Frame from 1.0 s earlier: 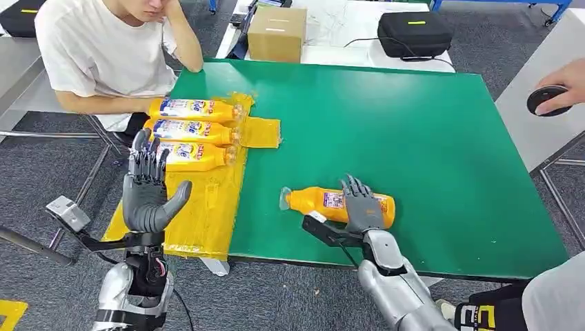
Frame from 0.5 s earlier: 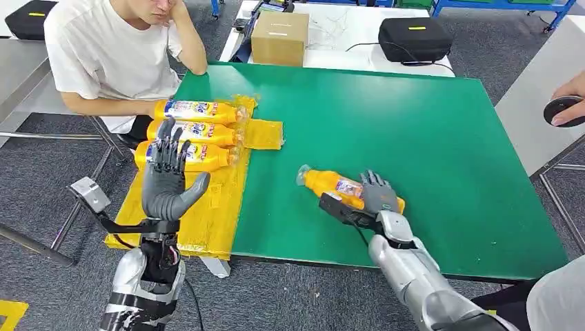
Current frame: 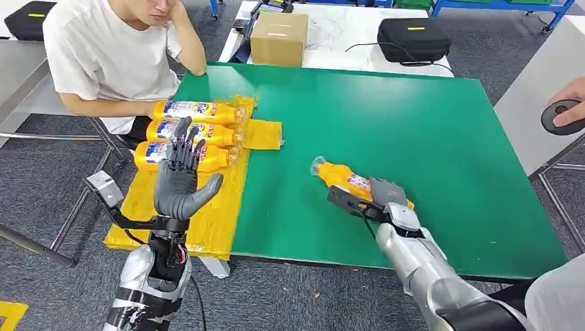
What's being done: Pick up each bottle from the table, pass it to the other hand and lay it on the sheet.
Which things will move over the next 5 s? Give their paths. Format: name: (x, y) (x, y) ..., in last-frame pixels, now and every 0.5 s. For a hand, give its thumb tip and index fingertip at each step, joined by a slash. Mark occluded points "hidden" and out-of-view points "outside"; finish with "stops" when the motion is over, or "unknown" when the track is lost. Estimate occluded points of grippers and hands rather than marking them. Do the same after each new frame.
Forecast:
orange detergent bottle: (363, 187) (355, 181) (341, 178) (308, 181) (279, 204) (266, 202) (259, 194) (233, 190) (230, 190) stops
left robot hand: (220, 176)/(203, 142) (223, 176)/(203, 145) (237, 189)/(220, 160) (251, 211)/(240, 185) (256, 222)/(247, 194) (257, 219)/(240, 196) (272, 225)/(249, 199) (250, 219)/(229, 194) (246, 214)/(221, 192) (242, 210)/(214, 190) (237, 206)/(207, 187)
right robot hand: (360, 203)/(370, 179) (354, 202)/(360, 172) (335, 204)/(351, 171) (305, 211)/(321, 172) (283, 238)/(291, 195) (277, 236)/(280, 191) (275, 232)/(272, 179) (259, 224)/(248, 174) (253, 223)/(243, 171) (246, 227)/(241, 168) (248, 229)/(252, 163)

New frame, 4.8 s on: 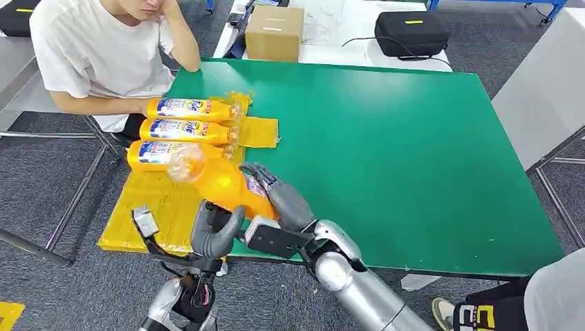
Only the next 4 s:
orange detergent bottle: (229, 187) (224, 188) (200, 168) (193, 183) (181, 202) (184, 201) stops
left robot hand: (241, 209)/(212, 189) (231, 202)/(199, 183) (215, 187)/(182, 149) (206, 197)/(190, 163) (195, 208)/(197, 181) (204, 205)/(205, 177) (216, 205)/(210, 170) (227, 210)/(200, 161) (217, 202)/(196, 174)
right robot hand: (240, 234)/(242, 165) (259, 220)/(266, 158) (289, 210)/(290, 153) (329, 229)/(336, 168) (375, 251)/(389, 187) (372, 248)/(385, 188) (371, 247)/(383, 189) (368, 250)/(395, 190) (353, 232)/(410, 194)
seated person's left-side hand: (160, 101)/(155, 111) (160, 101)/(155, 111) (160, 101)/(155, 112) outside outside outside (161, 58)/(167, 67) (210, 35)/(217, 28) (215, 42)/(223, 36)
seated person's right-side hand: (162, 9)/(159, 1) (157, 8)/(154, 1) (117, 10)/(111, 16) (122, 70)/(116, 82) (142, 119)/(135, 135) (145, 115)/(140, 132) (148, 112)/(144, 130) outside outside
bystander's hand: outside outside outside (570, 189)/(535, 202) (558, 176)/(501, 193) outside outside outside outside

